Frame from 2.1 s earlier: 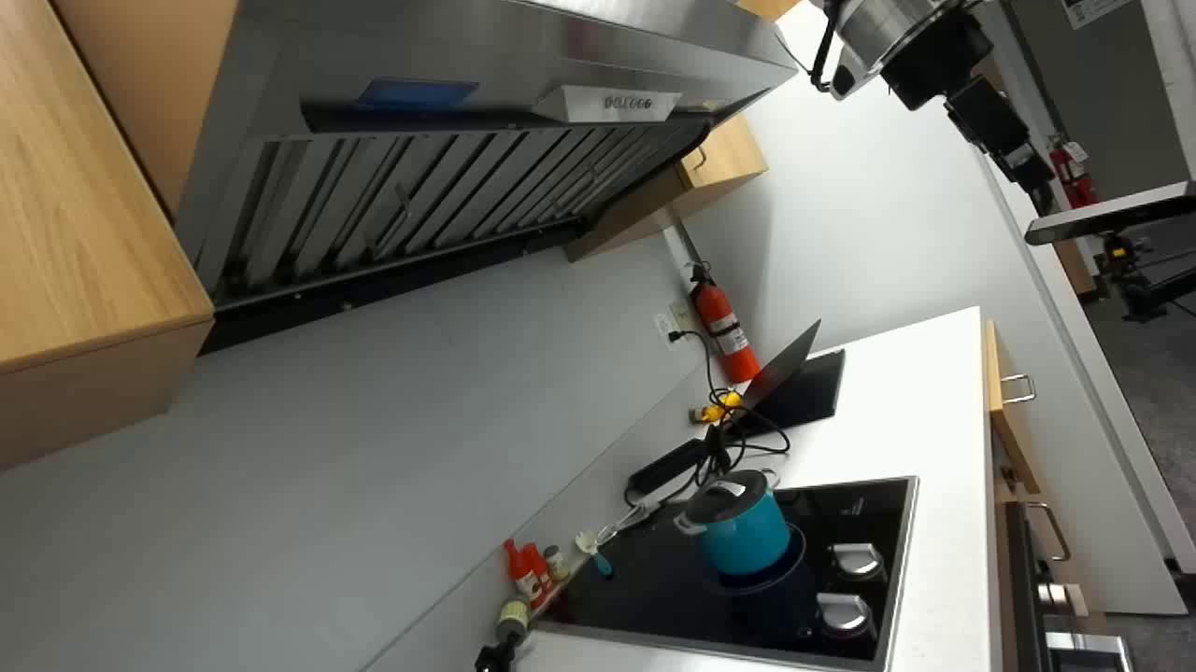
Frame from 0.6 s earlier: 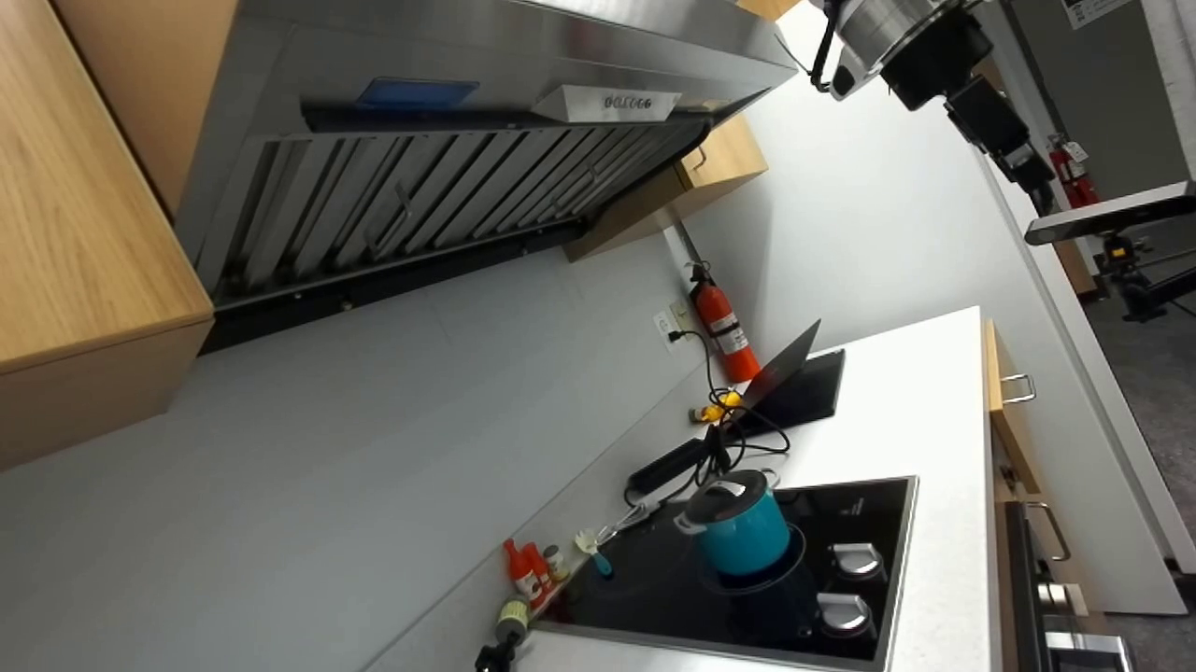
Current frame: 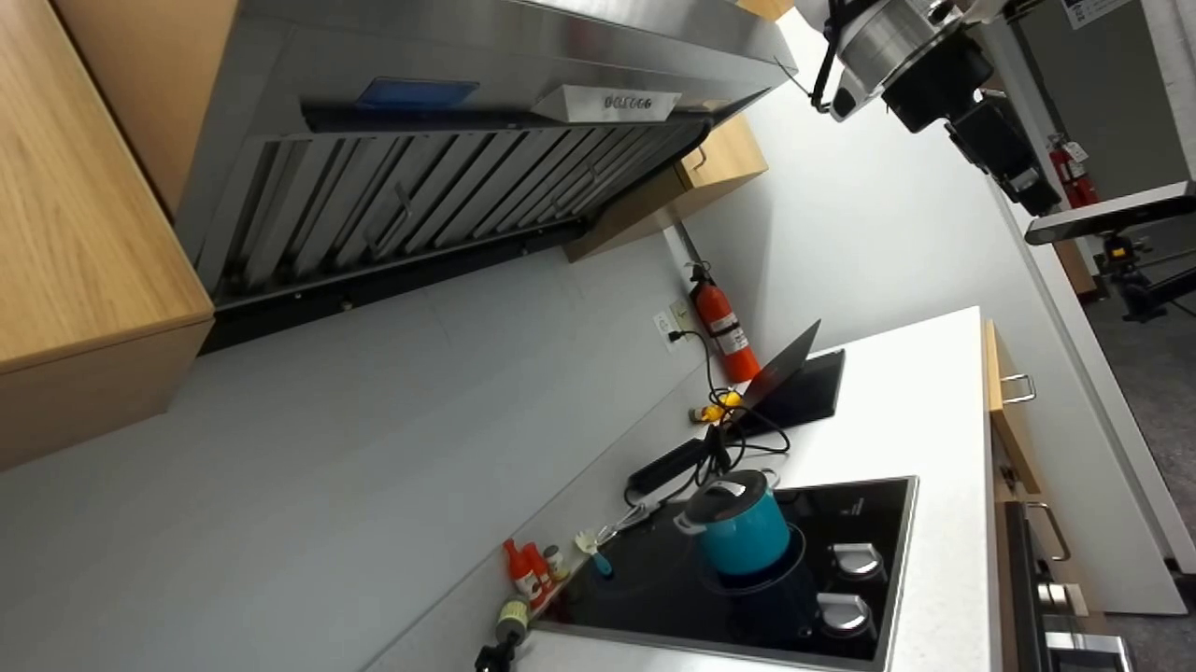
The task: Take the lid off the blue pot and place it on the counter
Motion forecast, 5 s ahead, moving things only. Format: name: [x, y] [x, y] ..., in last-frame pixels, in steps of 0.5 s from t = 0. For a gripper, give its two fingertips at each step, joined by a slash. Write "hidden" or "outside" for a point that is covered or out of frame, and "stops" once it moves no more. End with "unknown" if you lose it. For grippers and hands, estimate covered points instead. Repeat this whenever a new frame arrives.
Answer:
gripper: [1028, 193]/[1047, 206] [1025, 251]/[1054, 270] [989, 307]/[1019, 335] [937, 352]/[952, 383] [882, 375]/[886, 411] [838, 405]/[831, 447] [794, 421]/[774, 464] [772, 428]/[745, 472] [749, 432]/[720, 477] [739, 441]/[708, 486] [740, 451]/[709, 496]

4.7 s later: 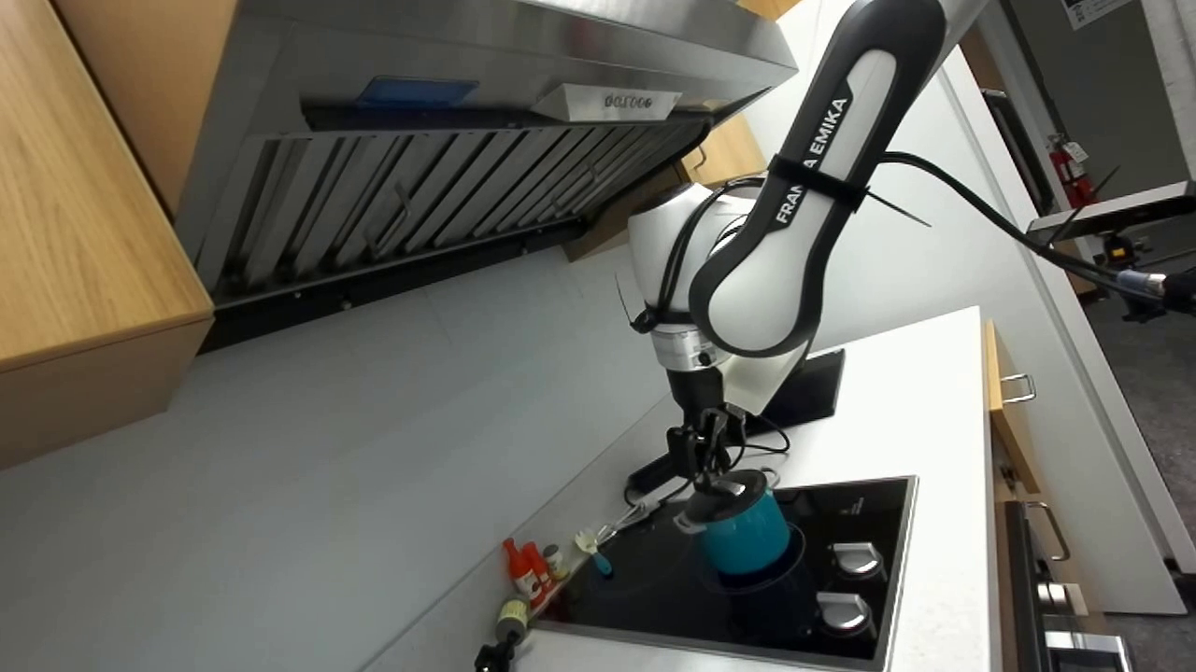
glass pot lid: [725, 497] [725, 497] [726, 495] [727, 492] [726, 487] [735, 459] [756, 434] [781, 426] [800, 426] [813, 431] [822, 463]
gripper: [738, 445]/[708, 490] [742, 455]/[710, 501] [735, 468]/[714, 498] [721, 480]/[716, 487] [720, 474]/[715, 480] [731, 447]/[726, 453] [751, 420]/[745, 426] [775, 415]/[770, 420] [795, 414]/[790, 420] [809, 419]/[803, 424] [816, 415]/[801, 431]

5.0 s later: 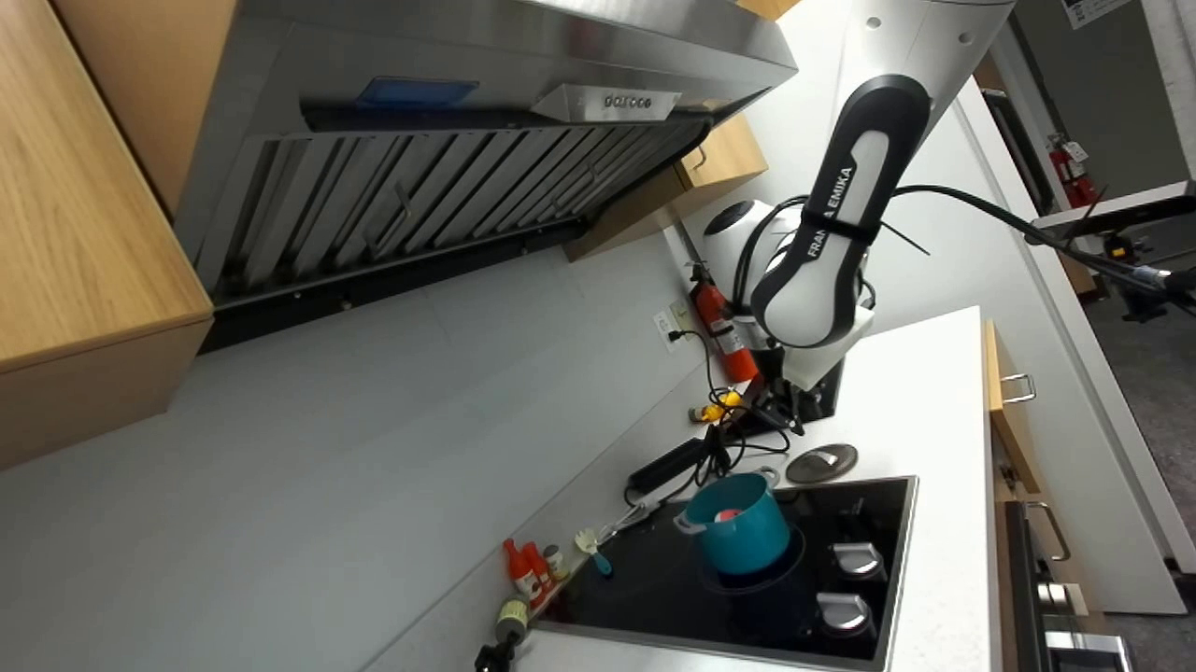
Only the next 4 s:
gripper: [816, 415]/[801, 431] [823, 401]/[789, 436] [811, 401]/[775, 438] [790, 410]/[754, 448] [790, 414]/[755, 455] [808, 410]/[776, 455] [848, 414]/[819, 463] [888, 398]/[861, 447] [902, 376]/[876, 426]

